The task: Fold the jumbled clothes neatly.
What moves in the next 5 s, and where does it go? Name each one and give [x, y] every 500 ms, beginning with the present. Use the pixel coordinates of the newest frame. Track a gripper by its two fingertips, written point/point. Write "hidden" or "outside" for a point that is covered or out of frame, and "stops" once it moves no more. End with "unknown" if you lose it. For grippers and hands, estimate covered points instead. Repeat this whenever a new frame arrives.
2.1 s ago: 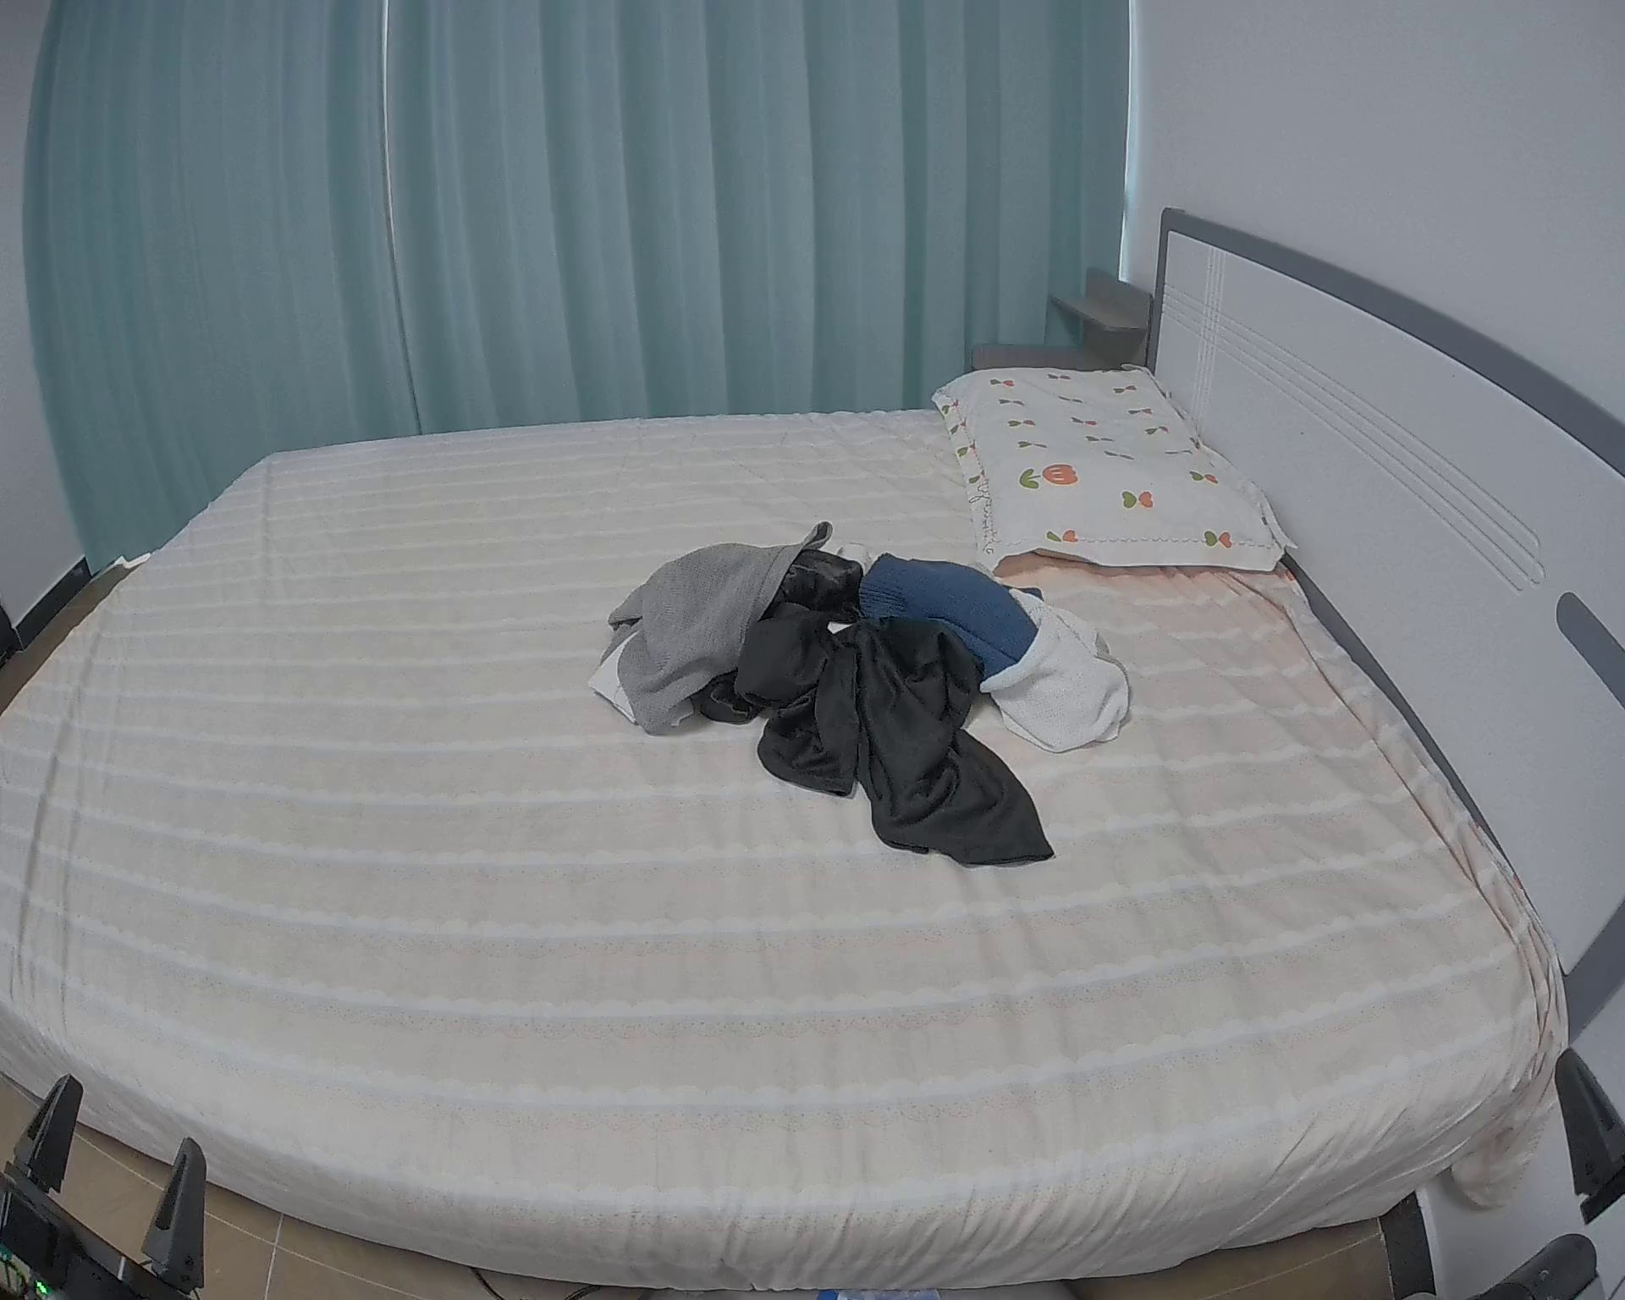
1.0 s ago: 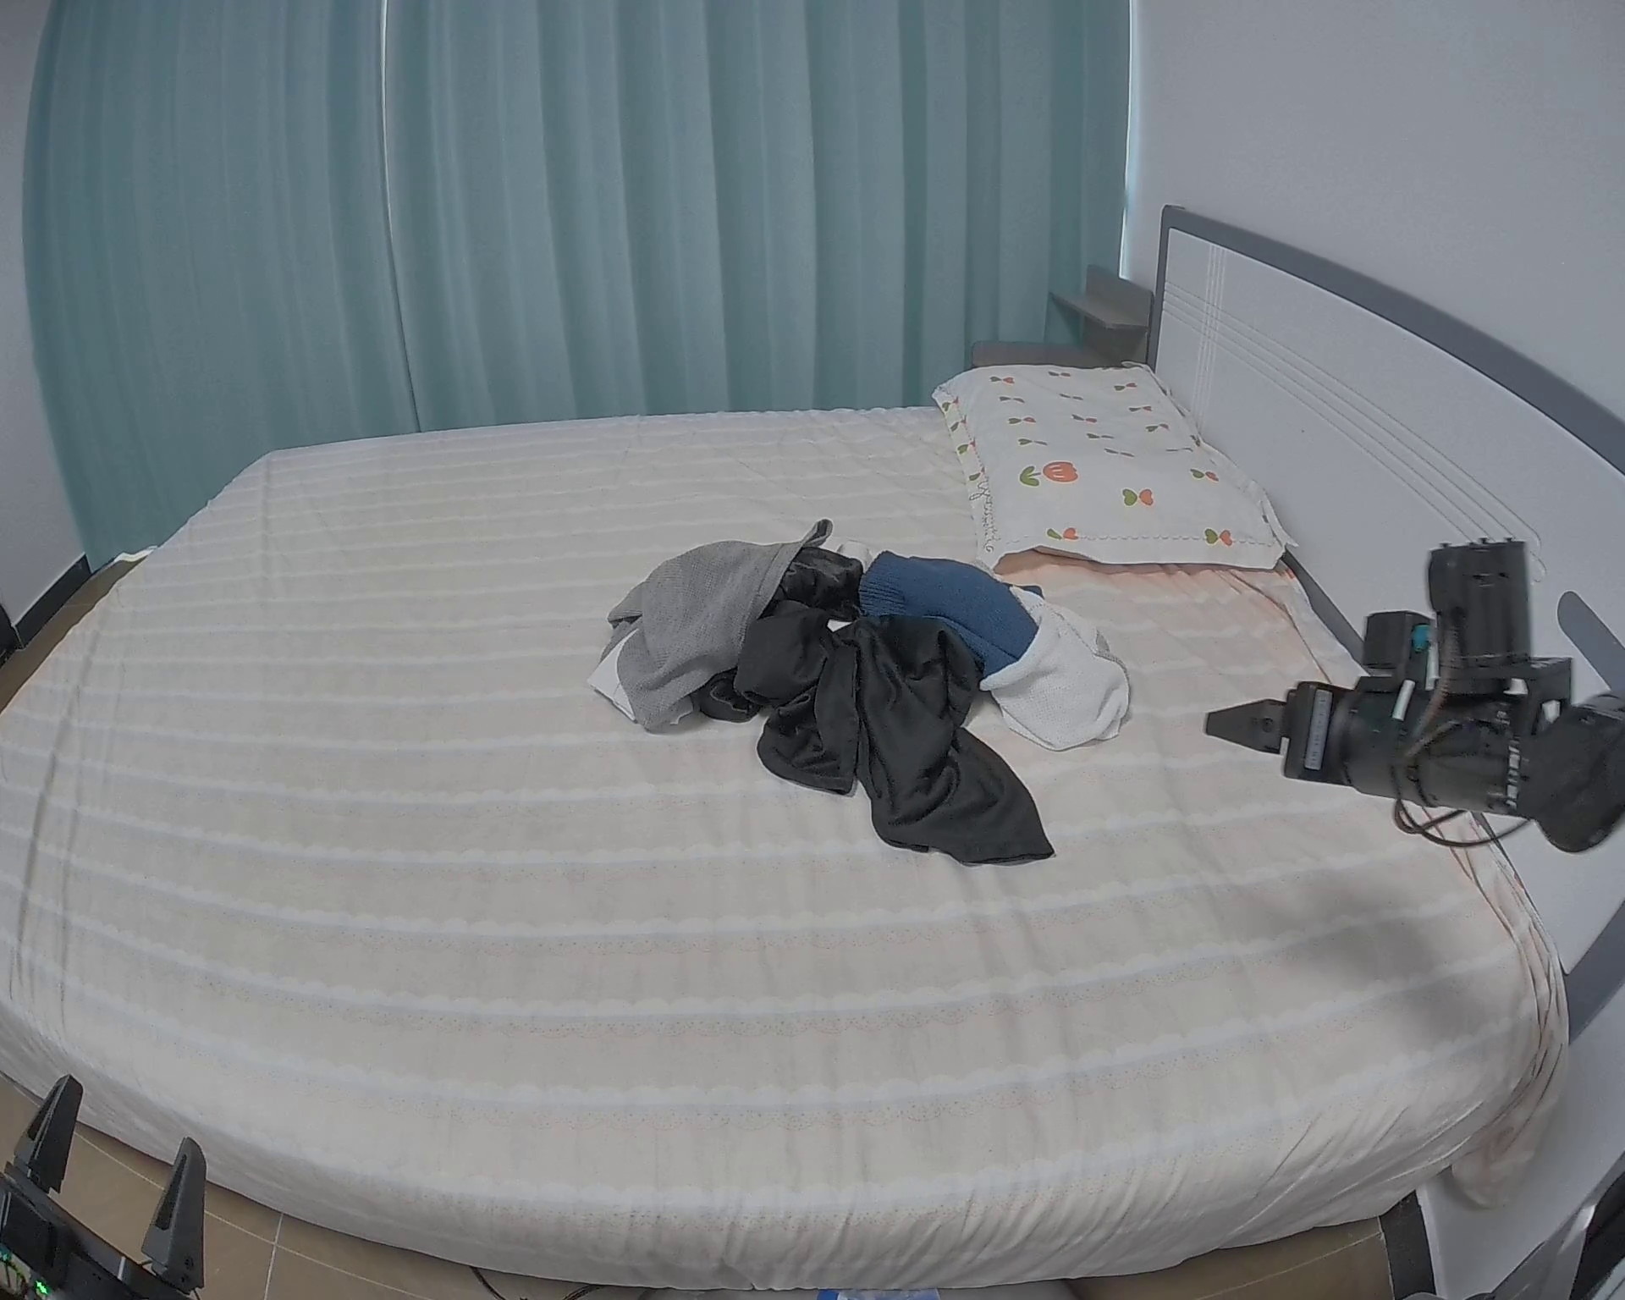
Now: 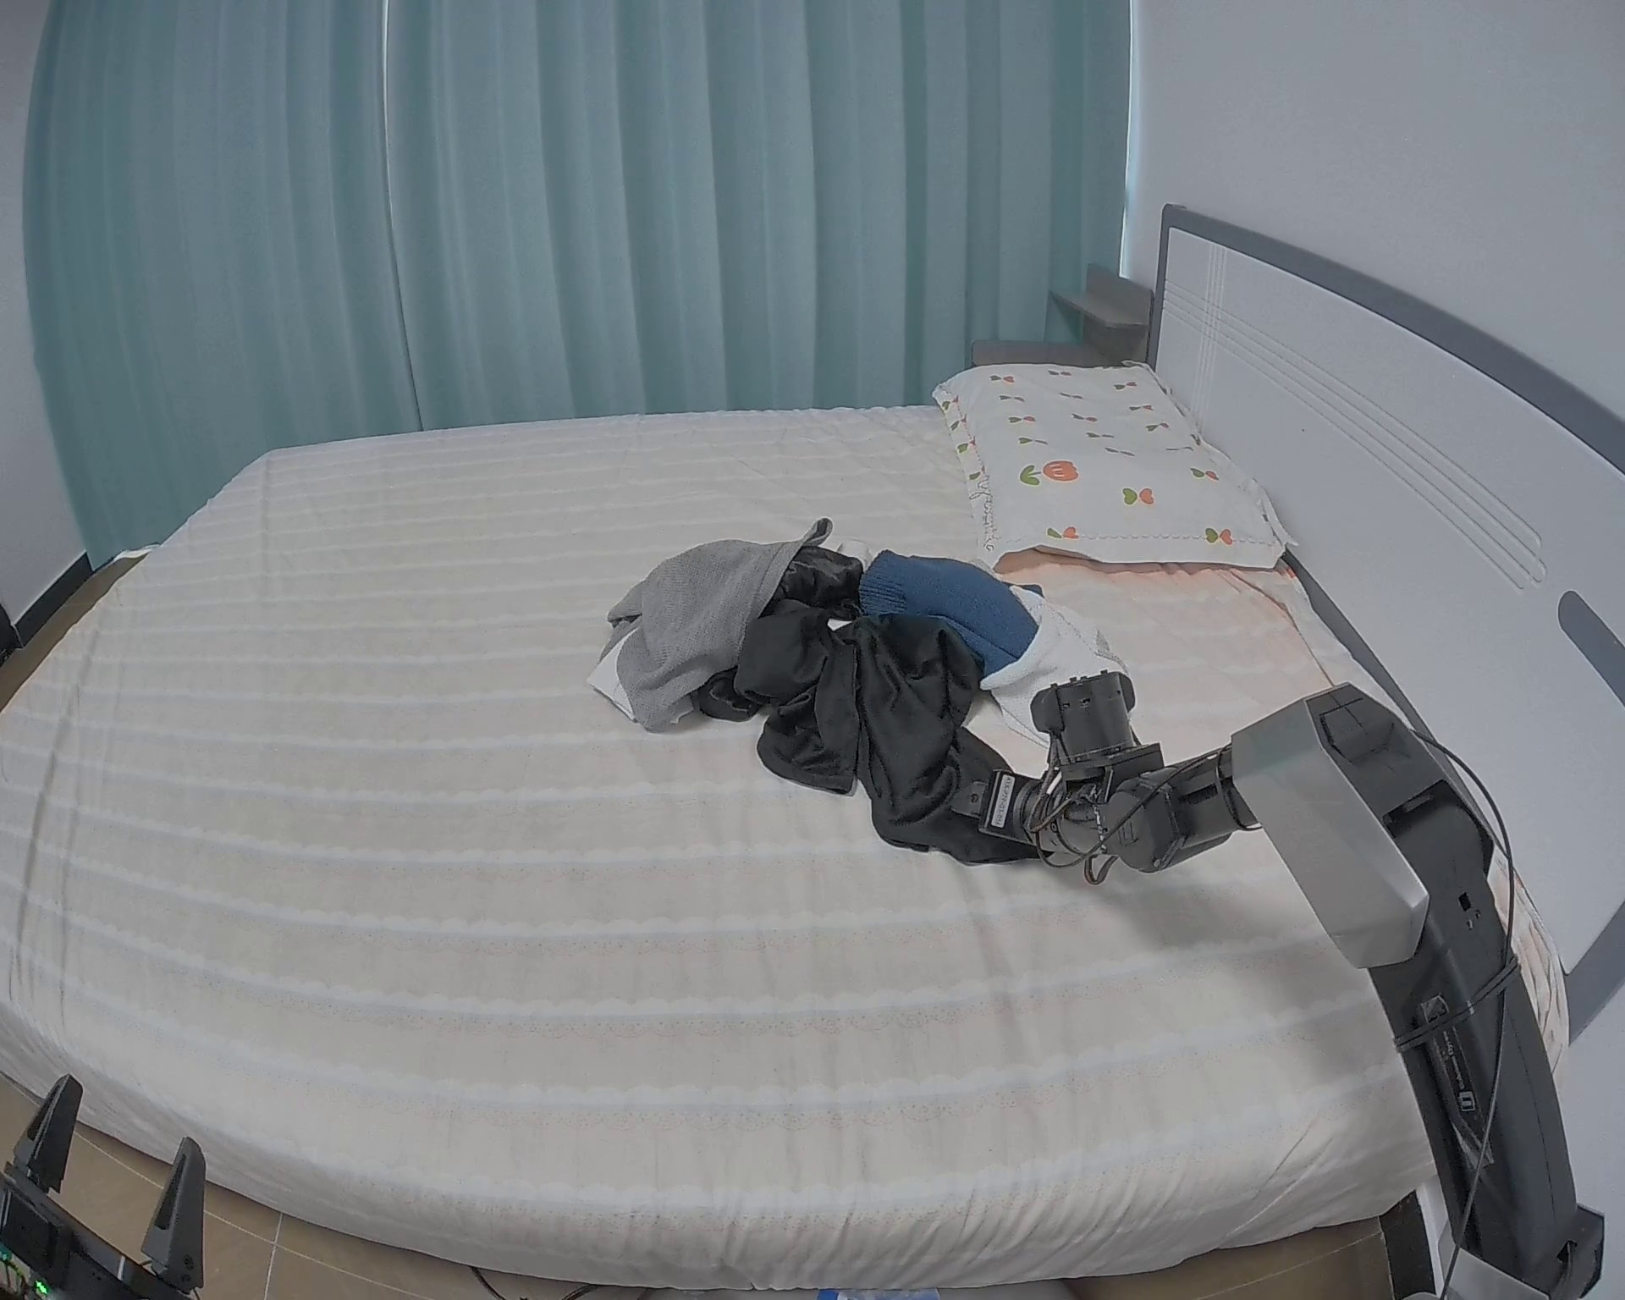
black T-shirt: [889, 729] [892, 730] [901, 734] [922, 739] [960, 743] [997, 752] [1001, 761] stops
robot's left gripper: [79, 1083]/[193, 1144] [79, 1083]/[193, 1144] [79, 1083]/[193, 1144] [79, 1083]/[193, 1145] [80, 1083]/[194, 1146] [43, 995]/[156, 1075] [230, 899]/[349, 984] [503, 850]/[631, 888] [707, 831]/[828, 857] [745, 841]/[855, 854] [777, 821]/[833, 820]
robot's right gripper: [969, 795]/[1041, 815] [1007, 793]/[1013, 794] [1017, 825]/[1023, 828] [1061, 730]/[1066, 736] [1098, 579]/[1103, 586] [1156, 574]/[1160, 582] [1166, 582]/[1170, 589] [1176, 598]/[1180, 605] [1190, 594]/[1194, 601] [1207, 566]/[1210, 573] [1212, 559]/[1215, 566]

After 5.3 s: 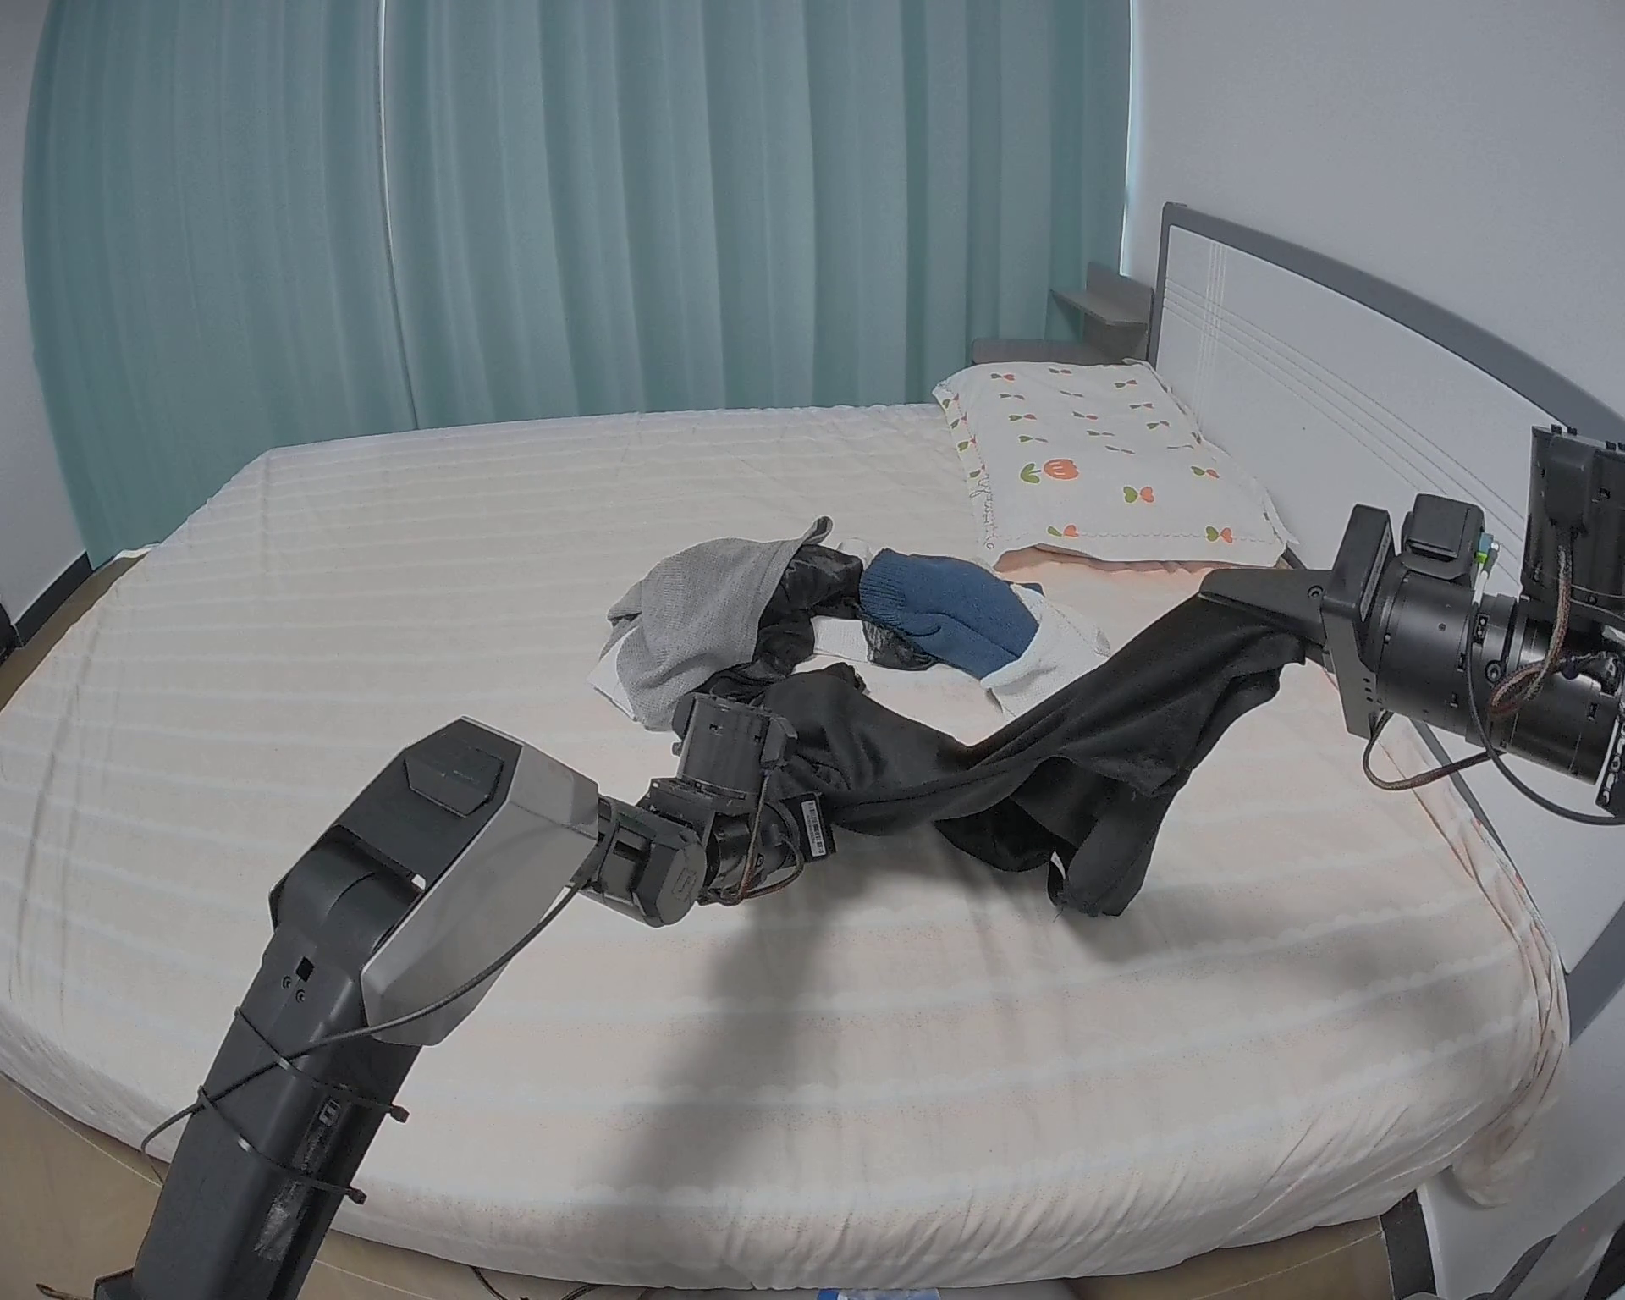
black T-shirt: [1013, 767] [994, 772] [970, 807] [943, 868] [925, 878] [921, 863] [932, 862] [956, 870] [974, 877] [985, 889] [990, 901]
robot's left gripper: [789, 831]/[796, 829] [731, 771]/[739, 768] [699, 774]/[707, 769] [702, 848]/[709, 842] [697, 878]/[703, 872] [698, 867]/[704, 860] [683, 845]/[689, 838] [670, 833]/[676, 826] [641, 828]/[647, 820] [628, 823]/[633, 816] [626, 829]/[632, 822]
robot's right gripper: [1216, 572]/[1219, 580] [1175, 609]/[1179, 615] [1186, 590]/[1189, 596] [1147, 715]/[1149, 721] [1117, 755]/[1120, 761] [1118, 755]/[1122, 760] [1129, 736]/[1133, 742] [1147, 708]/[1150, 714] stops

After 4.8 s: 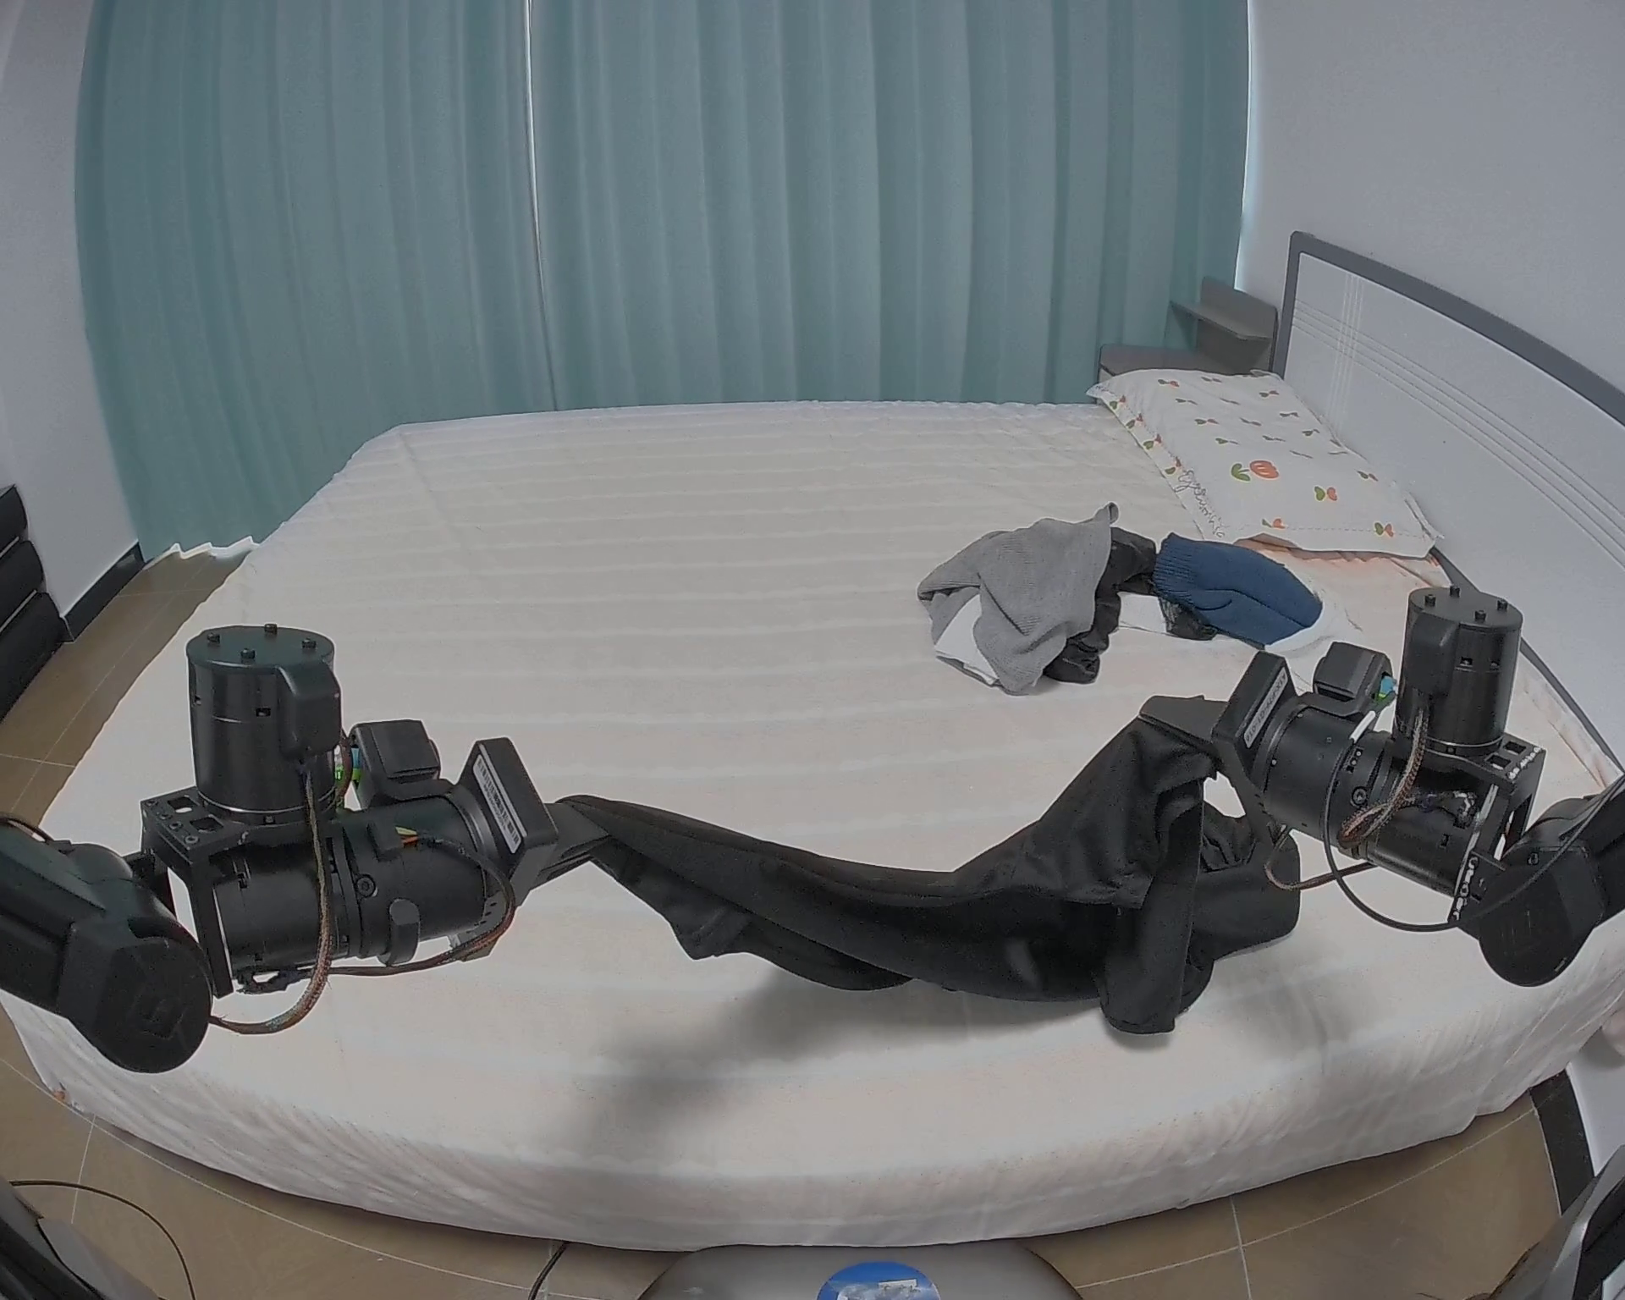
black T-shirt: [990, 896] [990, 909] [978, 927] [955, 954] [934, 960] [910, 934] [913, 834] [940, 719] [956, 744] [947, 806] [937, 869]
robot's left gripper: [627, 828]/[632, 821] [621, 825]/[625, 818] [583, 833]/[587, 826] [549, 886]/[554, 879] [529, 915]/[534, 908] [482, 913]/[486, 905] [390, 642]/[393, 629] [520, 512]/[525, 500] [584, 526]/[589, 516] [610, 578]/[615, 569] [654, 670]/[659, 663]
robot's right gripper: [1154, 695]/[1157, 701] [1144, 711]/[1148, 717] [1178, 743]/[1181, 749] [1223, 778]/[1226, 784] [1258, 782]/[1261, 787] [1314, 766]/[1316, 771] [1536, 326]/[1534, 336] [1322, 217]/[1325, 226] [1218, 228]/[1221, 235] [1168, 313]/[1172, 319] [1109, 482]/[1113, 487]

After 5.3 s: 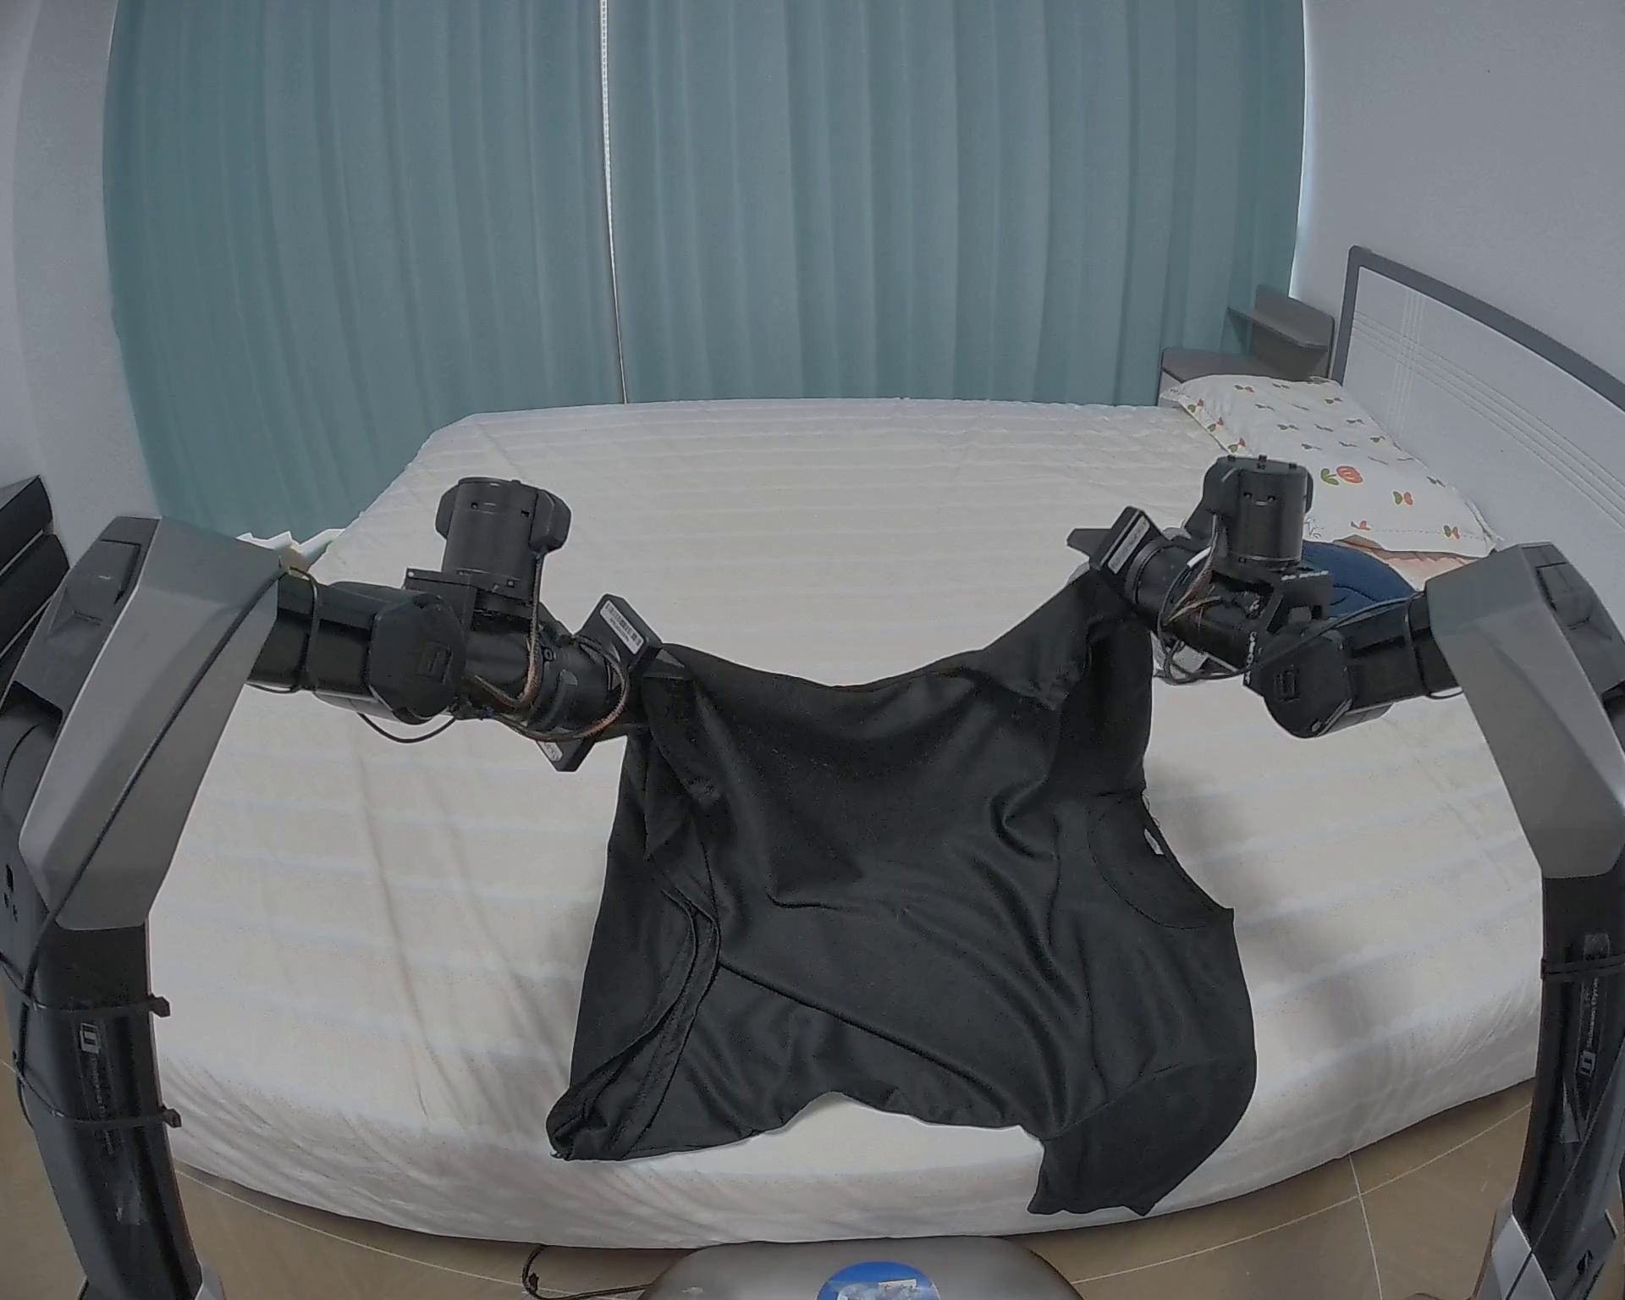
black T-shirt: [932, 906] [932, 924] [932, 942] [932, 960] [911, 960] [871, 972] [873, 1023] [873, 1026] [879, 1019] [889, 1005] [889, 1005]
robot's left gripper: [645, 737]/[693, 673] [608, 785]/[674, 688] [597, 845]/[665, 749] [599, 892]/[661, 779] [602, 916]/[661, 802] [598, 910]/[649, 793] [600, 922]/[651, 807] [601, 924]/[649, 812] [600, 930]/[648, 819] [600, 930]/[646, 819] [605, 913]/[652, 803]
robot's right gripper: [1074, 537]/[1118, 583] [1110, 654]/[1180, 719] [1117, 706]/[1187, 773] [1127, 736]/[1186, 827] [1138, 756]/[1194, 846] [1107, 783]/[1167, 870] [1037, 824]/[1105, 904] [981, 814]/[1053, 888] [980, 723]/[1044, 797] [990, 593]/[1048, 662] [1028, 718]/[1092, 788]

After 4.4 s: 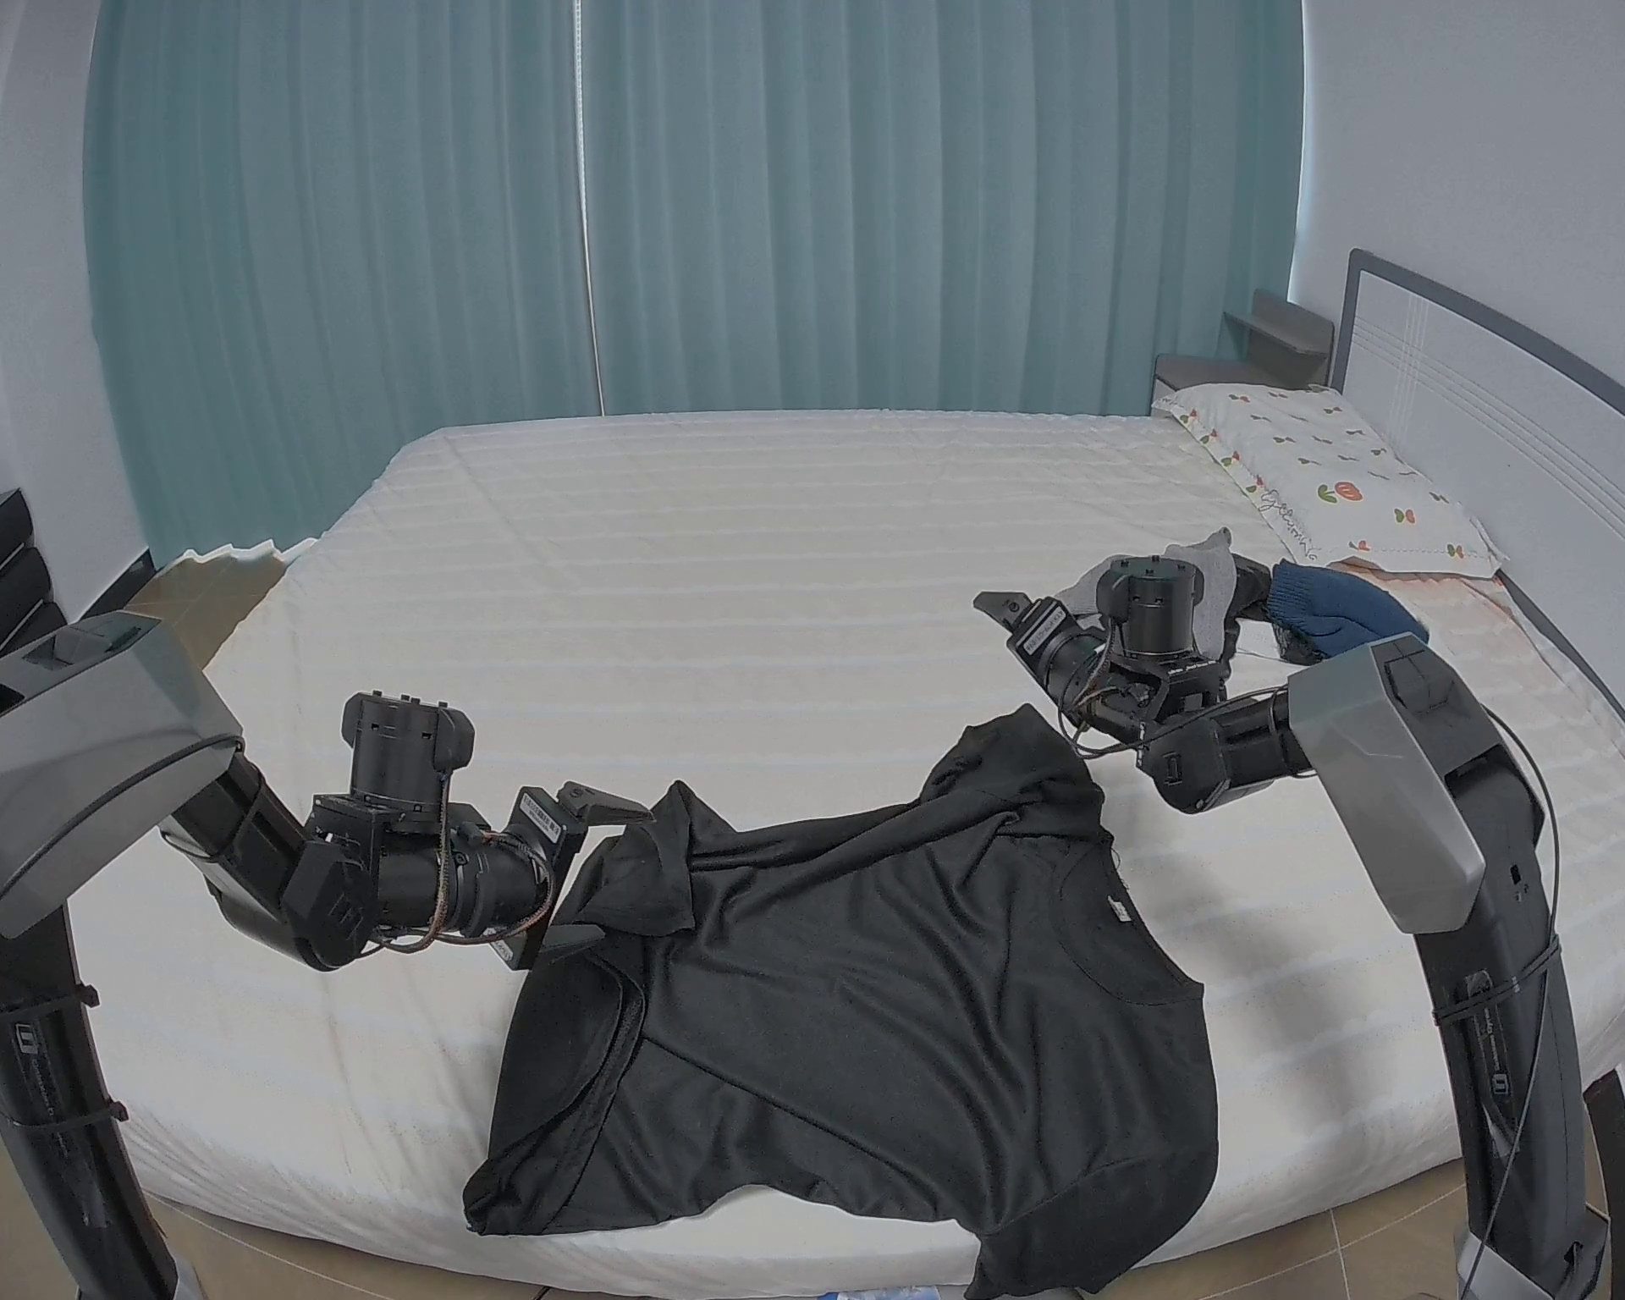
black T-shirt: [889, 1005] [889, 1005] [889, 1005] [889, 1005] [889, 1005] [883, 1002] [859, 985] [845, 975] [845, 975] [852, 958] [854, 951]
robot's left gripper: [600, 931]/[647, 819] [600, 919]/[646, 808] [630, 867]/[704, 781] [641, 879]/[739, 827] [649, 871]/[689, 857] [620, 838]/[625, 835] [510, 750]/[515, 747] [493, 750]/[498, 746] [496, 754]/[501, 750] stops
robot's right gripper: [989, 586]/[1046, 657] [1015, 696]/[1079, 764] [1078, 757]/[1130, 843] [1109, 736]/[1155, 828] [1114, 730]/[1159, 824] [1112, 735]/[1158, 828] [1103, 719]/[1147, 808] [1052, 727]/[1110, 797] [1047, 758]/[1064, 770] [1081, 667]/[1085, 670] [1094, 667]/[1100, 671]

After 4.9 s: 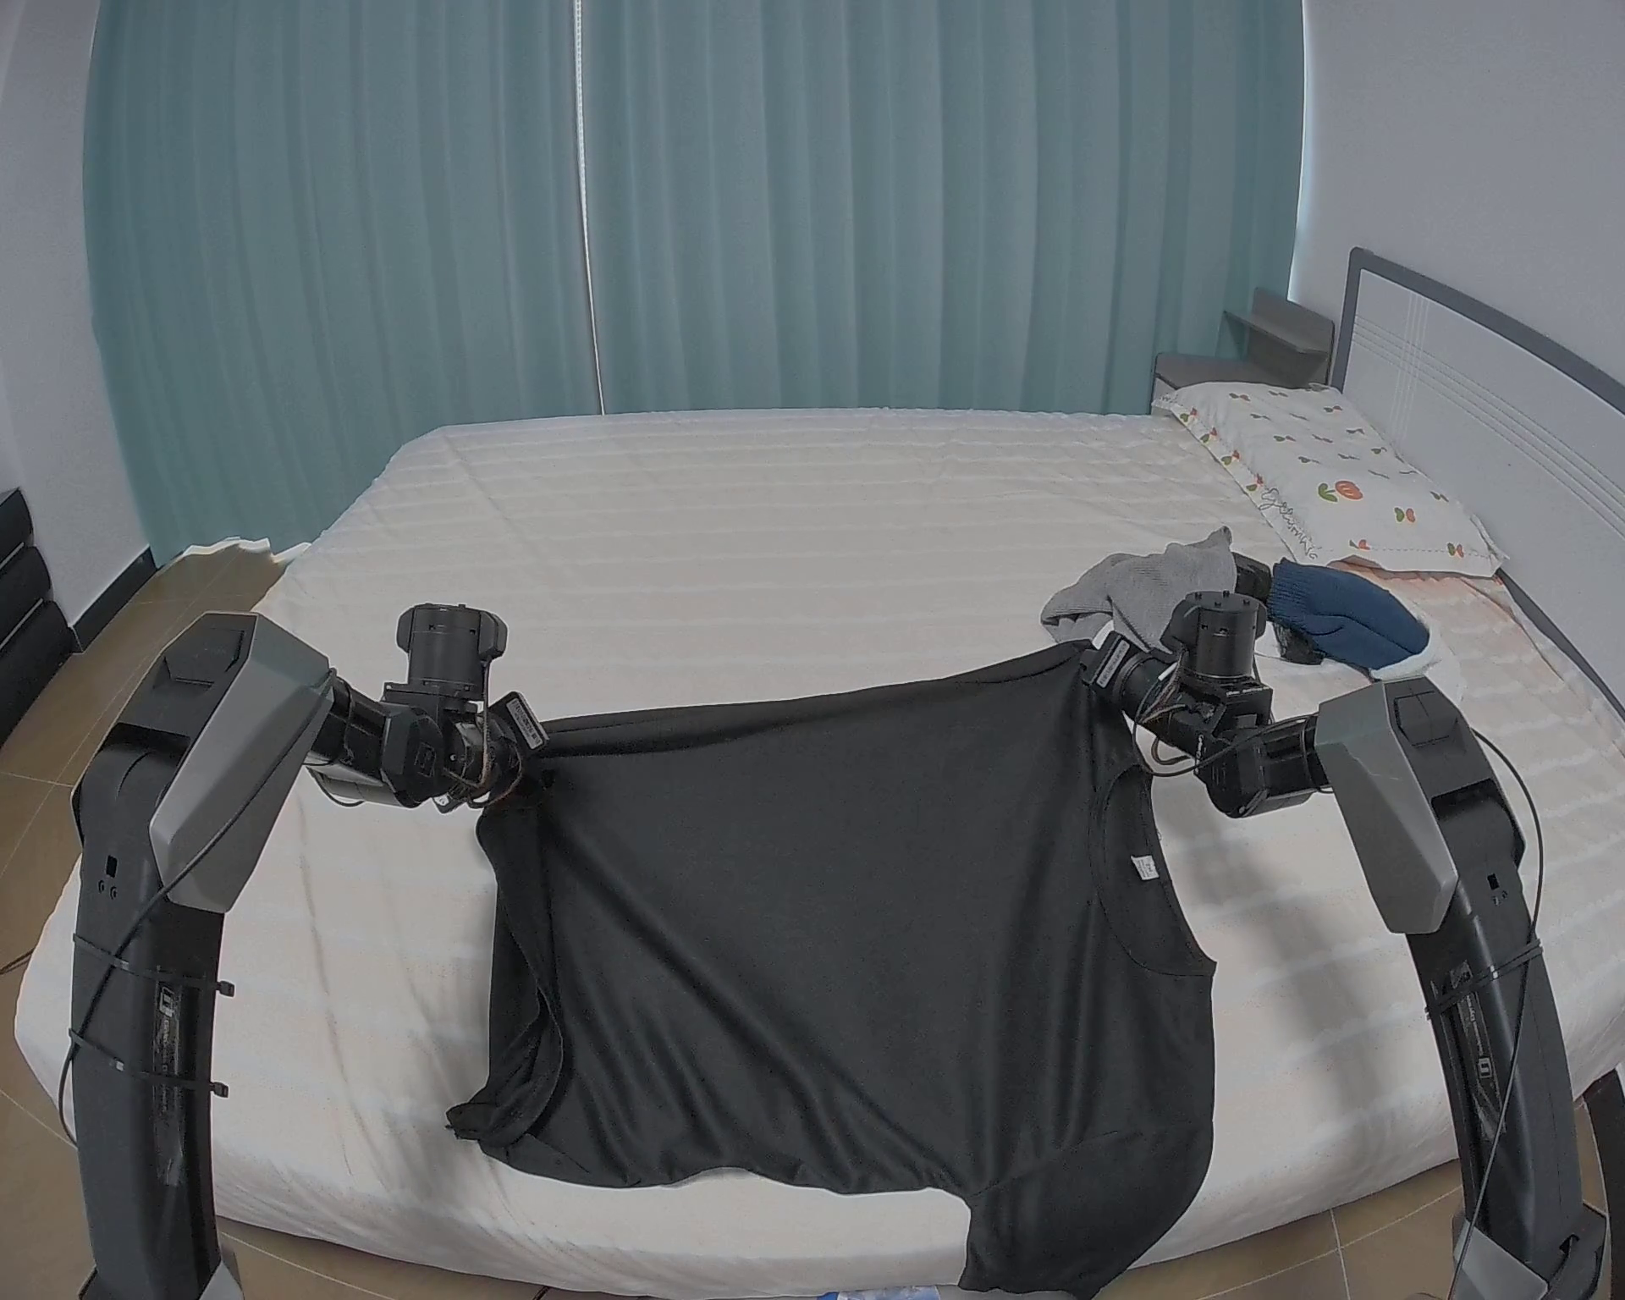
robot's left gripper: [501, 756]/[506, 753] [478, 789]/[556, 731] [471, 806]/[551, 741] [455, 876]/[535, 791] [471, 975]/[538, 878] [478, 980]/[553, 892] [491, 949]/[595, 899] [471, 1012]/[582, 977] [464, 1070]/[567, 1019] [485, 1067]/[491, 1063] [454, 1109]/[460, 1104]
robot's right gripper: [1096, 653]/[1100, 656] [1063, 672]/[1127, 717] [1123, 705]/[1188, 757] [1188, 755]/[1250, 821] [1201, 889]/[1267, 950] [1200, 921]/[1266, 982] [1200, 921]/[1267, 981] [1197, 929]/[1264, 988] [1191, 935]/[1259, 994] [1184, 944]/[1252, 1003] [1167, 972]/[1236, 1027]

